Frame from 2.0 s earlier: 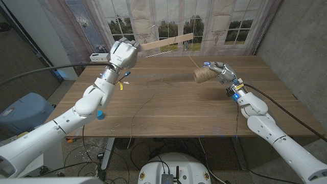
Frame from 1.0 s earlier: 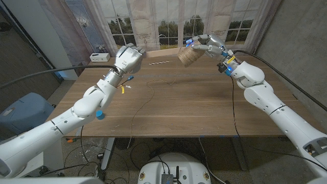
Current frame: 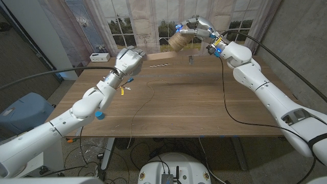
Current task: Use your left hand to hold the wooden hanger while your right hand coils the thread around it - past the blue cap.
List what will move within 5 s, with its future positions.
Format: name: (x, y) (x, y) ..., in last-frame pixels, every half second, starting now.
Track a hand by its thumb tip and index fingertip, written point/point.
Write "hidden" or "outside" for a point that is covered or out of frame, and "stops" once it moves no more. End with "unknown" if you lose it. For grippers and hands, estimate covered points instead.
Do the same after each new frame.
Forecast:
wooden clip hanger: (164, 57) (164, 58) (165, 58) (165, 56) (163, 50) (162, 45) (161, 44) (160, 45) (160, 47) (159, 50) (160, 55)
spool of brown twine: (180, 39) (183, 31) (189, 30) (194, 33) (197, 43) (198, 57) (199, 67) (201, 70) (202, 69) (202, 64) (201, 60)
left robot hand: (142, 59)/(144, 54) (142, 59)/(144, 54) (142, 60)/(144, 54) (142, 58)/(143, 53) (139, 54)/(141, 49) (138, 51)/(139, 47) (137, 51)/(139, 47) (137, 52)/(139, 47) (137, 53)/(139, 48) (138, 55)/(140, 50) (139, 59)/(141, 53)
right robot hand: (179, 31)/(176, 27) (181, 23)/(180, 18) (187, 22)/(187, 18) (192, 25)/(194, 20) (198, 36)/(198, 32) (198, 51)/(199, 48) (199, 61)/(200, 59) (202, 64)/(202, 61) (205, 62)/(202, 58) (205, 58)/(202, 54) (204, 53)/(201, 48)

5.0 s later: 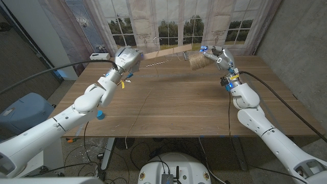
wooden clip hanger: (160, 55) (160, 57) (159, 61) (158, 65) (156, 68) (155, 74) (154, 80) (153, 83) (154, 86) (156, 93) (157, 95)
spool of brown twine: (201, 60) (200, 58) (197, 61) (195, 66) (192, 73) (190, 78) (190, 80) (190, 83) (192, 86) (194, 87) (199, 86)
left robot hand: (139, 59)/(142, 53) (139, 61)/(141, 56) (139, 65)/(141, 61) (138, 69)/(141, 65) (137, 73)/(140, 68) (137, 78)/(140, 74) (137, 81)/(140, 79) (137, 84)/(139, 81) (138, 85)/(140, 82) (139, 85)/(142, 82) (141, 86)/(143, 79)
right robot hand: (204, 53)/(201, 48) (202, 52)/(200, 47) (199, 54)/(197, 49) (194, 60)/(193, 55) (190, 67)/(189, 62) (185, 72)/(186, 67) (184, 76)/(185, 71) (184, 79)/(185, 74) (185, 82)/(186, 76) (189, 84)/(190, 78) (193, 85)/(194, 77)

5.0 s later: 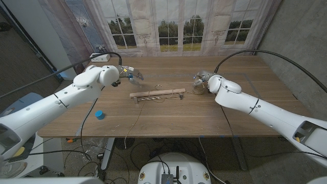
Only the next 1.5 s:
left robot hand: (141, 86)/(143, 79) (141, 83)/(143, 74) (140, 77)/(141, 64) (137, 70)/(136, 56)
right robot hand: (193, 85)/(194, 77) (190, 80)/(194, 72) (187, 72)/(193, 64) (189, 64)/(196, 58)

